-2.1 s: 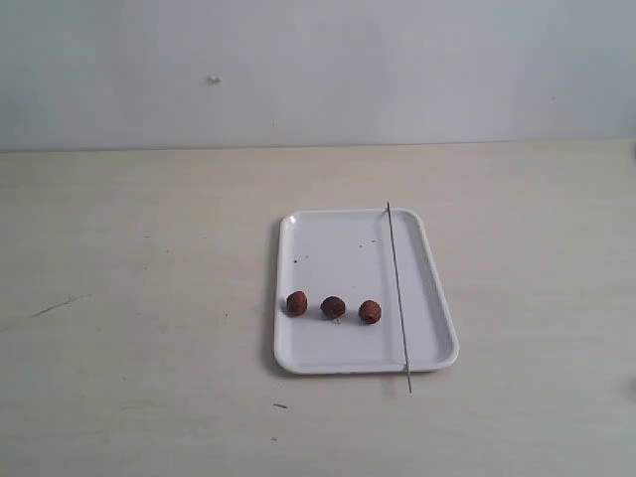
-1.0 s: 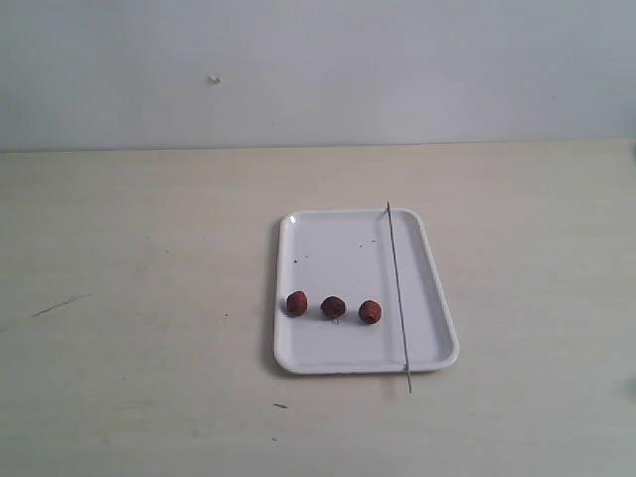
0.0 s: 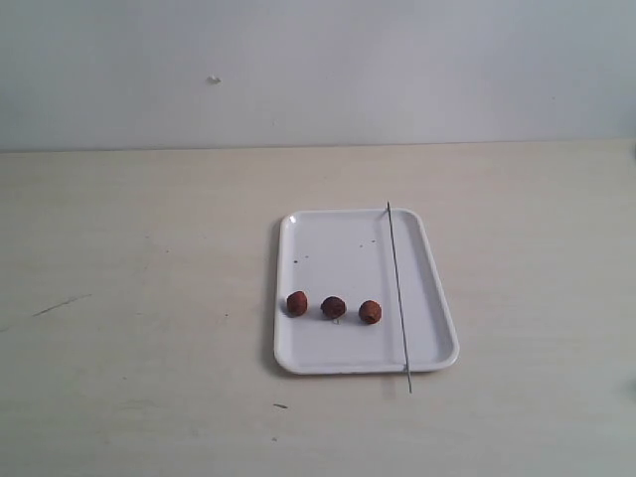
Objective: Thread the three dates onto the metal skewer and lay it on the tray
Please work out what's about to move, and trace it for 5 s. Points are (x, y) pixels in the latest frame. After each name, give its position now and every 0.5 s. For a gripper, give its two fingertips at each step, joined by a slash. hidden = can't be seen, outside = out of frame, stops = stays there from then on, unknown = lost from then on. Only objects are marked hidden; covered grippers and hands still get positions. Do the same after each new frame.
thin metal skewer: (399, 296) (399, 296) (399, 296) (399, 296) (400, 296) (403, 293) (488, 179) (551, 266) (547, 339) (546, 345) (546, 345)
robot's right gripper: outside (582, 83)/(582, 83) (431, 274)/(431, 274) (385, 285)/(402, 286) (382, 278)/(409, 280) (397, 289)/(398, 289) (462, 171)/(465, 171) (589, 337)/(591, 336) (545, 364)/(547, 363) (548, 377)/(551, 376) (549, 377)/(551, 376)

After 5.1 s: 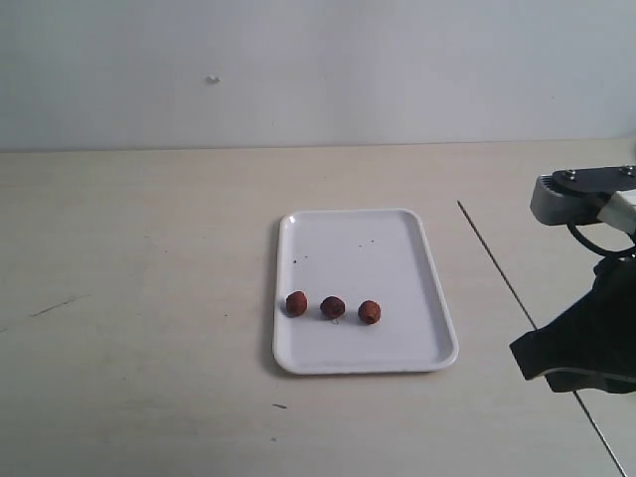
dark brown date: (333, 307) (333, 307) (333, 307) (333, 307) (333, 307) (330, 307) (328, 307) (328, 307) (328, 307) (318, 306) (311, 305)
robot's left gripper: (6, 59)/(8, 58) (193, 198)/(233, 204) (304, 221)/(341, 249) (351, 271)/(403, 283) (356, 289)/(409, 295) (353, 311)/(405, 317) (353, 313)/(405, 318) (353, 313)/(405, 319) (356, 310)/(406, 317) (330, 315)/(380, 330) (331, 314)/(381, 329)

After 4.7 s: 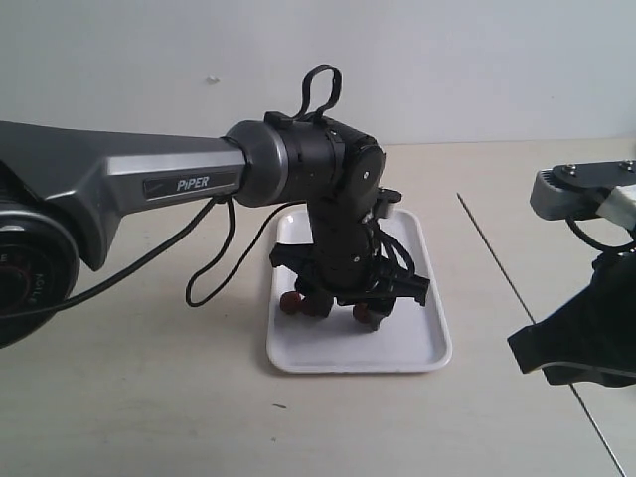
thin metal skewer: (544, 340) (544, 340) (544, 340) (544, 340) (544, 340) (543, 338) (486, 339) (437, 327) (410, 318) (414, 314) (417, 311)
robot's left gripper: (330, 314)/(380, 328) (333, 314)/(382, 329) (358, 314)/(392, 323) (353, 320)/(385, 329) (356, 319)/(382, 326) (356, 291)/(375, 295) (383, 163)/(400, 153) (394, 153)/(409, 141) (392, 144)/(407, 133) stops
robot's right gripper: (545, 370)/(548, 370) (545, 370)/(548, 370) (545, 370)/(548, 370) (545, 370)/(548, 370) (545, 370)/(548, 370) (545, 370)/(548, 370) (489, 369)/(491, 369) (430, 350)/(432, 350) (396, 325)/(398, 325) (402, 314)/(403, 315) (402, 314)/(404, 314)

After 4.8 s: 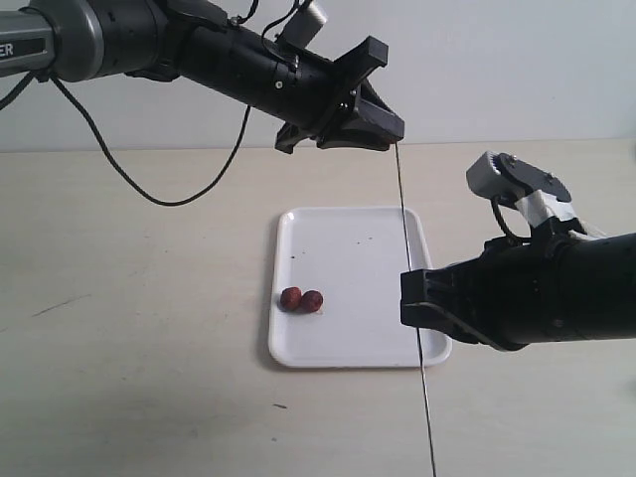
thin metal skewer: (415, 312) (418, 310) (421, 308) (416, 298) (414, 264) (412, 219) (403, 208) (406, 211) (409, 215) (424, 227) (438, 240)
reddish-brown date: hidden hidden hidden hidden hidden hidden hidden hidden (395, 159) (405, 171) (415, 184)
robot's left gripper: (393, 143)/(408, 132) (398, 141)/(412, 129) (400, 143)/(415, 131) (414, 147)/(430, 136) (417, 147)/(433, 138) (414, 151)/(430, 142) (401, 167)/(443, 146) (350, 162)/(384, 143) (285, 243)/(319, 259) (290, 245)/(311, 275) (290, 273)/(308, 304)
robot's right gripper: (402, 314)/(404, 314) (405, 312)/(407, 312) (408, 310)/(410, 310) (404, 298)/(405, 298) (395, 248)/(397, 248) (395, 199)/(397, 199) (391, 204)/(393, 205) (395, 204)/(397, 204) (397, 212)/(398, 212) (429, 235)/(431, 235) (429, 239)/(431, 239)

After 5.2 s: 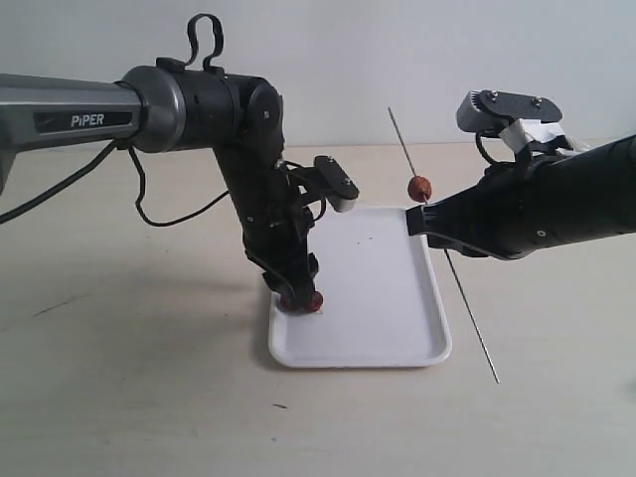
robot's left gripper: (289, 274)/(306, 306) (287, 285)/(303, 318) (290, 285)/(303, 320) (290, 282)/(303, 318) (286, 278)/(297, 315) (298, 275)/(308, 313) (296, 274)/(306, 312) (292, 277)/(302, 314) (290, 283)/(300, 318) (290, 291)/(296, 309) (293, 264)/(301, 281)

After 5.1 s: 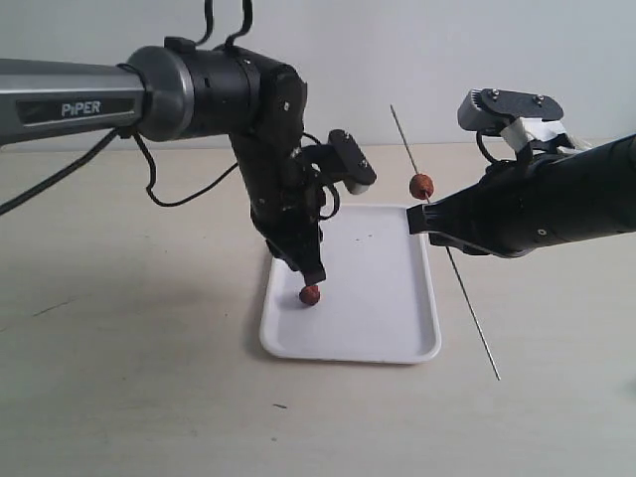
thin metal skewer: (445, 241) (439, 257) (434, 268) (429, 280) (424, 283) (417, 275) (411, 267) (413, 264) (414, 260) (406, 246) (396, 226)
reddish-brown date: (422, 186) (412, 201) (404, 208) (396, 215) (390, 216) (385, 207) (381, 198) (384, 198) (386, 195) (382, 183) (377, 166)
reddish-brown date: hidden hidden hidden hidden (346, 100) (348, 101) (349, 102) (352, 104) (353, 104) (356, 104) (361, 104)
robot's left gripper: (298, 250)/(306, 268) (338, 203)/(354, 207) (355, 127)/(369, 114) (354, 107)/(368, 92) (349, 107)/(363, 93) (350, 108)/(364, 95) (352, 108)/(367, 95) (354, 110)/(368, 96) (356, 113)/(370, 99) stops
robot's right gripper: (431, 236)/(433, 236) (424, 249)/(426, 249) (426, 289)/(428, 288) (421, 274)/(423, 274) (398, 268)/(400, 269) (389, 253)/(391, 253) (388, 249)/(389, 249) (391, 255)/(392, 255) (398, 248)/(399, 248) (387, 241)/(389, 241) (378, 223)/(380, 224)

